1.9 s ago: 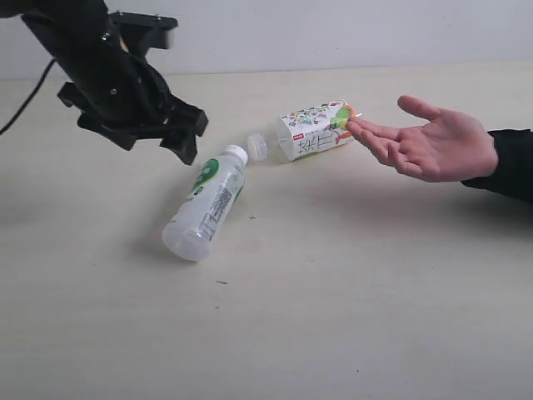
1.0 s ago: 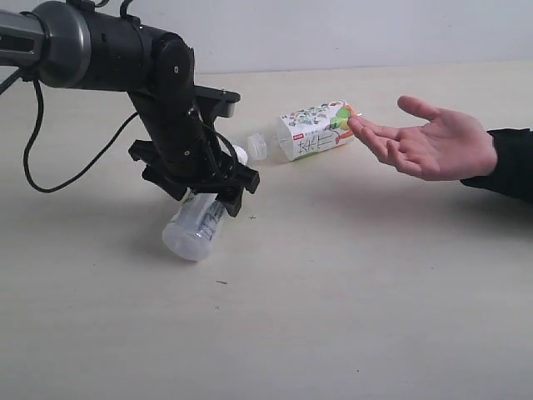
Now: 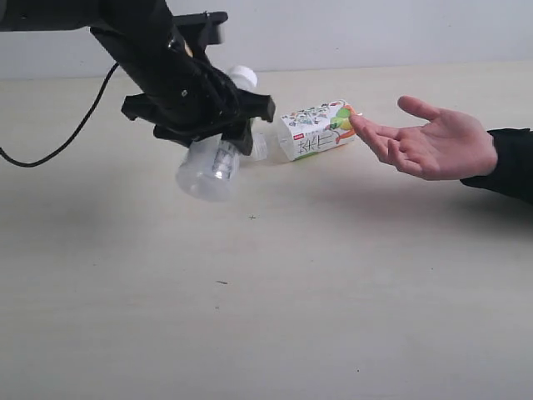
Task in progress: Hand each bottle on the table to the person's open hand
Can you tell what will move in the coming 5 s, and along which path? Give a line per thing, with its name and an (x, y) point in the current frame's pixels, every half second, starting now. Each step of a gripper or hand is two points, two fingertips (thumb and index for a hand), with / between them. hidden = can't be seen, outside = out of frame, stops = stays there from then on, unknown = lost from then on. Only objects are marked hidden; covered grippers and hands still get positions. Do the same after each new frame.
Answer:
clear bottle with green and white label: (219, 135) (312, 95) (393, 65) (408, 51) (405, 76) (413, 97) (415, 121) (415, 148) stops
person's hand: (399, 102)/(351, 117) (401, 104)/(350, 120) (403, 106)/(350, 122) (403, 108)/(350, 121) (403, 108)/(348, 122) (404, 112)/(348, 126) (408, 116)/(354, 135) (412, 121)/(362, 146) stops
robot's left gripper: (202, 153)/(247, 156) (319, 115)/(369, 96) (376, 79)/(428, 44) (403, 58)/(463, 35) (358, 86)/(415, 69) (387, 121)/(442, 102) (387, 150)/(438, 133) (394, 165)/(444, 149) (393, 168)/(444, 154) (391, 168)/(447, 153) (391, 153)/(450, 140)

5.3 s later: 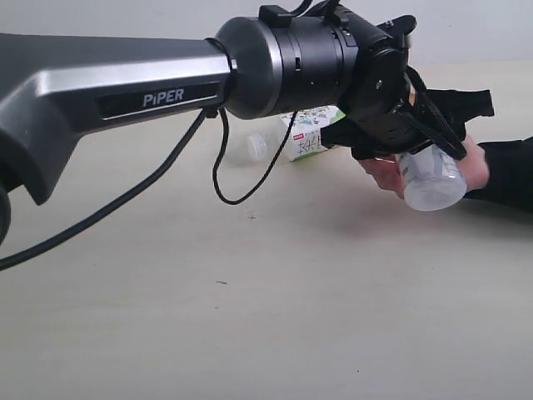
person's hand: (416, 122)/(362, 146) outside outside outside outside outside outside (457, 21)/(405, 32) (406, 63)/(345, 89) (396, 78)/(340, 104) (396, 78)/(341, 102)
robot's left gripper: (390, 151)/(450, 140) (423, 87)/(424, 87) (386, 76)/(387, 76) (231, 116)/(232, 116) (95, 125)/(96, 125) (56, 213)/(56, 213) (30, 225)/(30, 226) (31, 230)/(32, 231) outside outside (119, 91)/(120, 91)

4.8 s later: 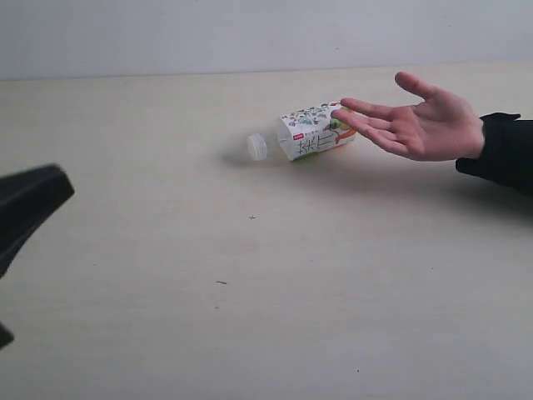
person's hand: (396, 77)/(341, 102) (395, 80)/(341, 102) (395, 81)/(342, 100) (394, 86)/(342, 98) (394, 86)/(342, 99) (393, 86)/(342, 100) (393, 86)/(342, 100) (393, 87)/(343, 100) stops
robot's left gripper: (69, 191)/(70, 191) (164, 44)/(165, 44) (210, 83)/(210, 83) (267, 114)/(267, 115) (284, 107)/(284, 107) (296, 125)/(296, 125) (294, 125)/(302, 144) (298, 105)/(314, 144) (278, 109)/(293, 151) (268, 101)/(280, 145) (261, 115)/(272, 158)

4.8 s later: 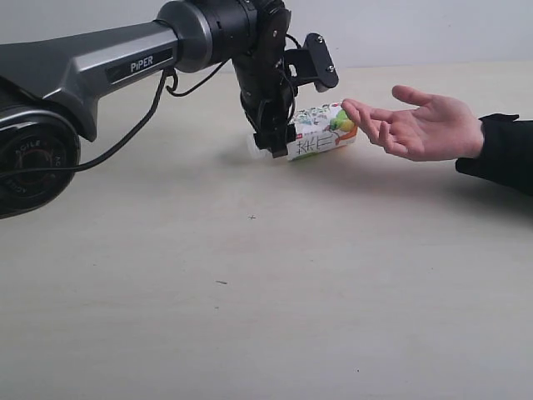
clear bottle with colourful fruit label: (306, 133) (306, 134) (304, 133) (300, 122) (298, 132) (298, 140) (298, 146) (298, 152) stops
robot's left gripper: (266, 107)/(277, 150) (256, 128)/(266, 170) (251, 132)/(255, 159) (252, 115)/(258, 143) (241, 130)/(246, 157) (240, 138)/(245, 164) (240, 142)/(246, 174) (238, 118)/(247, 160) (266, 119)/(277, 162) (286, 112)/(298, 164) (293, 108)/(302, 169)

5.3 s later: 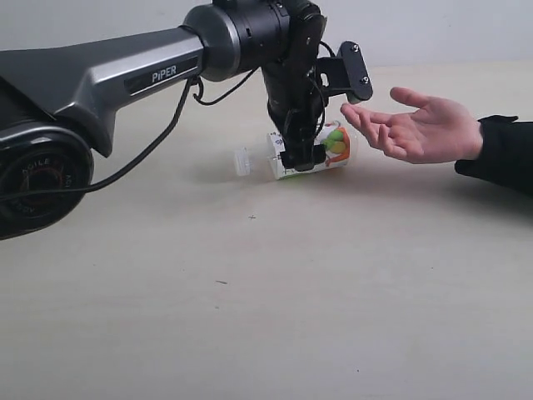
clear bottle with colourful fruit label: (298, 152) (298, 152) (298, 152) (298, 152) (298, 153) (298, 154) (297, 128) (304, 89) (341, 63) (370, 67) (422, 85)
robot's left gripper: (292, 108)/(303, 169) (289, 119)/(303, 179) (285, 135)/(299, 192) (285, 134)/(297, 192) (283, 136)/(294, 194) (283, 137)/(293, 192) (282, 145)/(288, 182) (264, 71)/(291, 107) (325, 55)/(377, 73) (338, 84)/(397, 78) (401, 105)/(459, 91)

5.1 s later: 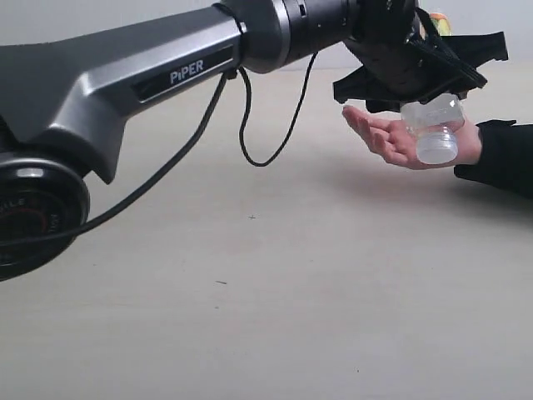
clear bottle with colourful fruit label: (429, 88) (421, 102) (414, 116) (411, 125) (410, 124) (406, 124) (403, 125) hidden hidden hidden hidden
person's hand: (393, 98)/(346, 107) (396, 101)/(346, 114) (398, 103)/(346, 121) (400, 104)/(347, 117) (402, 103)/(342, 127) (409, 101)/(340, 129) (438, 63)/(378, 86) (475, 8)/(433, 33) outside outside outside
robot's left gripper: (405, 106)/(462, 92) (387, 135)/(437, 121) (385, 145)/(435, 131) (384, 153)/(451, 138) (385, 146)/(454, 131) (380, 129)/(452, 116) (420, 80)/(433, 78) (435, 37)/(437, 37) (361, 74)/(362, 74) (76, 295)/(76, 296) outside

